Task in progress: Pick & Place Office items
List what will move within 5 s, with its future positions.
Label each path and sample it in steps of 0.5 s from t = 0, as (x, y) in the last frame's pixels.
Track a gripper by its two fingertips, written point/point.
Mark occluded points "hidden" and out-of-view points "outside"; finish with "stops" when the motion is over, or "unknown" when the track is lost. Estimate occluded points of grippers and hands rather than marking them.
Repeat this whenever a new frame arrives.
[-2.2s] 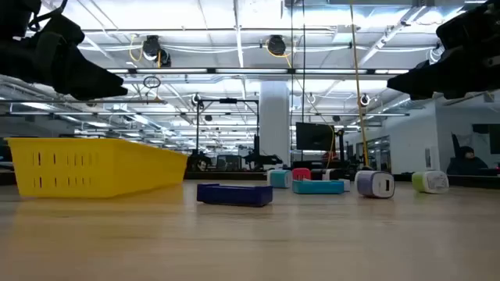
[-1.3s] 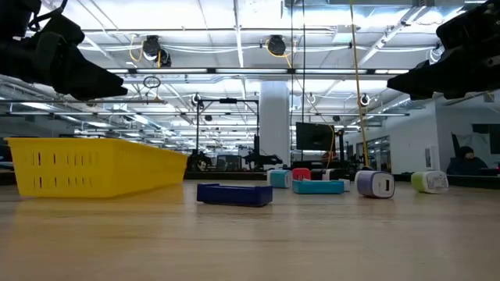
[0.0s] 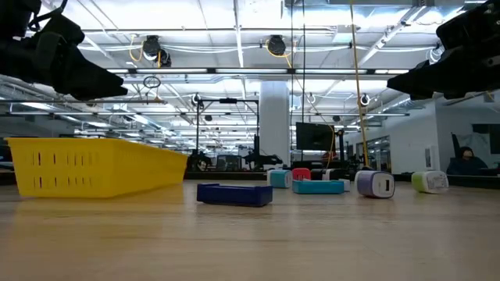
green and white USB charger: (430, 182) (430, 182) (430, 182) (430, 182) (430, 182) (430, 182) (430, 182) (430, 182) (398, 153) (325, 63) (294, 27)
robot's left gripper: (127, 92)/(123, 83) (127, 92)/(123, 83) (127, 92)/(123, 83) (127, 92)/(123, 84) (127, 92)/(123, 83) (127, 92)/(123, 83) (127, 92)/(123, 83) (127, 92)/(123, 83) (127, 92)/(123, 83) (127, 92)/(123, 83) (132, 66)/(128, 41)
robot's right gripper: (398, 88)/(390, 90) (398, 88)/(390, 90) (398, 88)/(390, 90) (391, 60)/(386, 71) (372, 31)/(360, 66) (377, 120)/(396, 129) (413, 169)/(441, 167) (414, 184)/(438, 182) (395, 164)/(403, 163) (294, 48)/(294, 56) (285, 20)/(280, 32)

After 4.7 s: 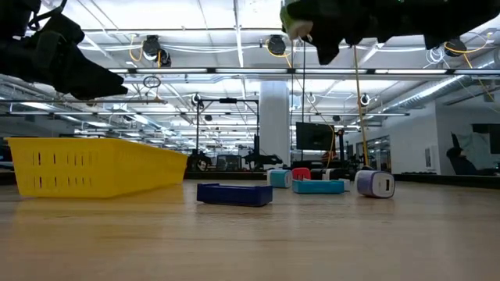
green and white USB charger: (296, 21) (292, 30) (289, 58) (287, 98) (284, 79) (283, 76) (253, 58) (200, 74) (162, 111) (144, 136) hidden
robot's left gripper: (128, 89)/(124, 80) (134, 63)/(130, 34) (168, 87)/(167, 51) (256, 84)/(268, 51) (283, 87)/(303, 61) (285, 84)/(293, 74) (257, 60)/(263, 55) (204, 75)/(208, 70) (164, 114)/(167, 110) (148, 137)/(153, 135) (147, 143)/(154, 141)
robot's right gripper: (287, 13)/(283, 26) (284, 22)/(280, 33) (281, 58)/(280, 60) (278, 102)/(279, 94) (276, 82)/(278, 73) (276, 82)/(278, 73) (279, 69)/(287, 64) (292, 64)/(296, 67) (307, 75)/(308, 83) (308, 80)/(309, 88) (308, 80)/(309, 88)

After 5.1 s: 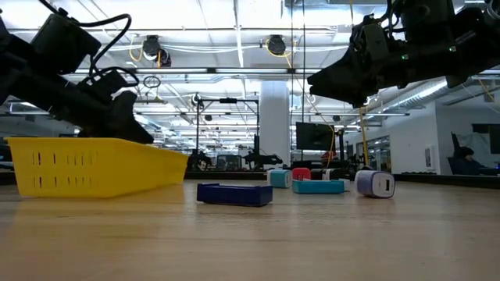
purple and white USB charger: (375, 184) (375, 184) (375, 184) (375, 184) (366, 170) (345, 135) (320, 99) (290, 73) (285, 68) (285, 70) (273, 69)
robot's left gripper: (148, 143)/(154, 141) (159, 122)/(167, 116) (160, 123)/(172, 111) (160, 123)/(172, 111) (161, 124)/(173, 111) (161, 124)/(173, 110) (189, 97)/(193, 74) (253, 86)/(259, 48) (296, 91)/(306, 52) (302, 85)/(308, 61) (289, 76)/(294, 59)
robot's right gripper: (308, 80)/(309, 88) (313, 104)/(316, 111) (339, 138)/(339, 146) (371, 148)/(358, 148) (378, 190)/(357, 185) (370, 184)/(354, 181) (307, 98)/(301, 95) (273, 78)/(273, 67) (273, 77)/(272, 64) (275, 82)/(274, 69) (270, 70)/(273, 64)

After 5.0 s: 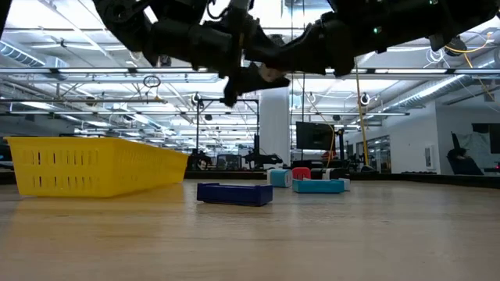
purple and white USB charger: (273, 69) (228, 45) (177, 84) (156, 107) (155, 110) (155, 112) (154, 118) (152, 126) (152, 136) (154, 147) hidden
robot's left gripper: (289, 76)/(294, 59) (239, 55)/(245, 49) (189, 88)/(194, 83) (169, 114)/(173, 110) (169, 115)/(173, 111) (171, 113)/(176, 109) (165, 131)/(170, 127) (165, 133)/(170, 130) (164, 139)/(169, 136) (165, 152)/(171, 149) (163, 155)/(171, 152)
robot's right gripper: (270, 70)/(273, 64) (272, 72)/(278, 73) (287, 80)/(291, 85) (291, 92)/(293, 100) (321, 77)/(319, 89) (344, 76)/(342, 86) stops

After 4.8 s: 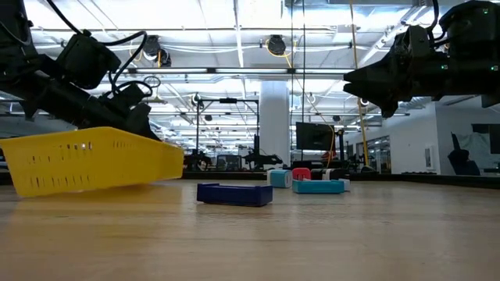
dark blue plastic case: (234, 194) (234, 194) (234, 194) (234, 194) (234, 194) (234, 194) (234, 194) (234, 194) (251, 186) (249, 153) (241, 108)
robot's left gripper: (165, 155)/(170, 153) (162, 155)/(171, 151) (176, 120)/(182, 109) (145, 112)/(152, 104) (117, 79)/(119, 66) (115, 95)/(118, 82) (114, 106)/(119, 93) (114, 106)/(119, 93) (115, 105)/(120, 91) (115, 105)/(120, 91) (123, 86)/(122, 69)
robot's right gripper: (344, 78)/(343, 87) (344, 79)/(343, 87) (344, 80)/(343, 88) (345, 85)/(343, 92) (342, 110)/(342, 116) (323, 152)/(321, 155) (275, 139)/(270, 143) (248, 170)/(244, 168) (268, 199)/(267, 188) (261, 192)/(263, 187) (246, 94)/(246, 94)

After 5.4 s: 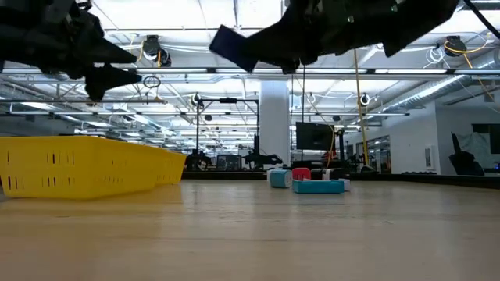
dark blue plastic case: (236, 49) (238, 55) (241, 60) (240, 56) (239, 50) (181, 32) (132, 81) (93, 134) (84, 142) (82, 158) (87, 168)
robot's left gripper: (143, 80)/(138, 63) (178, 64)/(167, 46) (234, 59)/(227, 43) (243, 67)/(240, 56) (238, 48)/(237, 45) (182, 33)/(179, 29) (129, 102)/(126, 100) (102, 140)/(100, 138) (96, 144)/(94, 140) (97, 145)/(93, 138) (101, 140)/(97, 130)
robot's right gripper: (241, 49)/(241, 52) (245, 60)/(245, 62) (246, 61)/(245, 63) (246, 61)/(245, 63) (247, 64)/(246, 69) (252, 76)/(250, 82) stops

